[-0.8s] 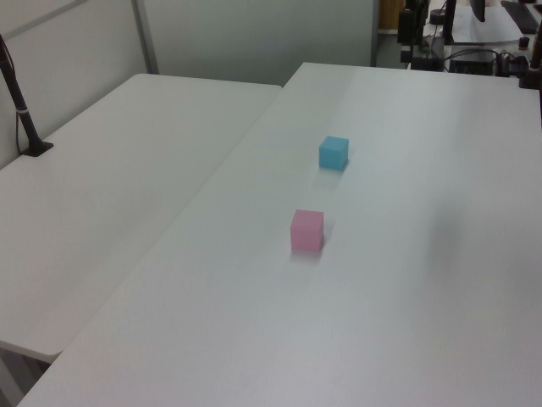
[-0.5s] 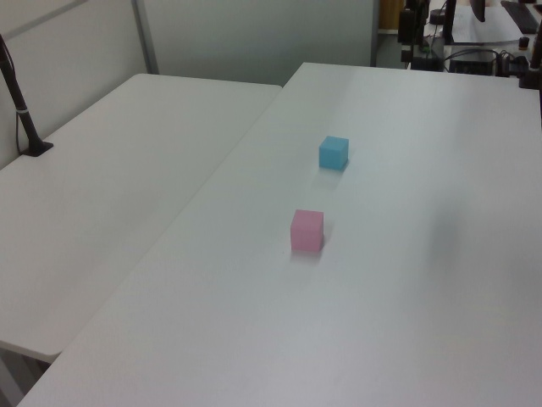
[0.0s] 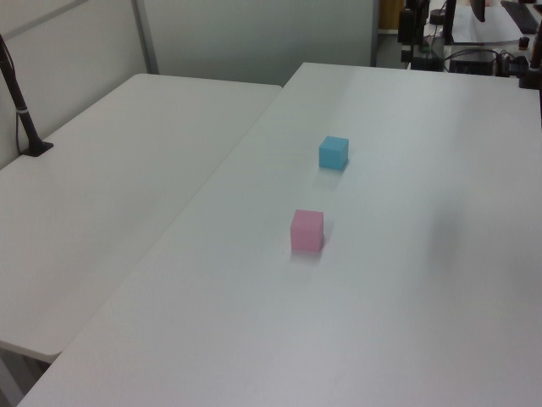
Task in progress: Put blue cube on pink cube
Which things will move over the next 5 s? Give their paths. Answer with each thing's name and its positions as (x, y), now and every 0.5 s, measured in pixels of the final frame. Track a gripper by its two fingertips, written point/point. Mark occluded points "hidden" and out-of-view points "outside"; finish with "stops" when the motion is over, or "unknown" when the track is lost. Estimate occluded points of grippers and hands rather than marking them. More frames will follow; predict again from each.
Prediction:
blue cube: (334, 153) (334, 153) (334, 153) (334, 153) (334, 153) (334, 153) (334, 153) (334, 153) (334, 153) (332, 150) (337, 117)
gripper: (417, 45)/(407, 62) (416, 46)/(406, 63) (416, 47)/(406, 64) (396, 57)/(385, 74) (371, 66)/(360, 83) (360, 90)/(352, 109) (348, 124)/(335, 142) (344, 139)/(331, 157) (343, 146)/(331, 163) (341, 149)/(332, 162) (342, 118)/(333, 130)

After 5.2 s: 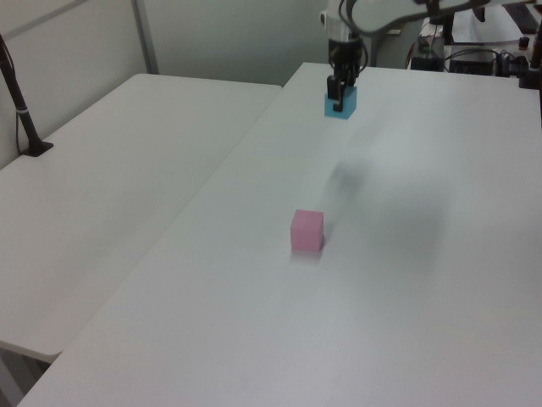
blue cube: (340, 102) (339, 85) (318, 132) (316, 161) (313, 176) (307, 191) (306, 203) (306, 208) stops
gripper: (348, 101)/(338, 113) (347, 82)/(338, 93) (323, 132)/(316, 147) (322, 153)/(317, 171) (317, 174)/(311, 193) (311, 190)/(305, 208) (314, 196)/(308, 215) (313, 198)/(305, 222) (312, 179)/(302, 205) (353, 95)/(342, 119) (387, 47)/(376, 68)

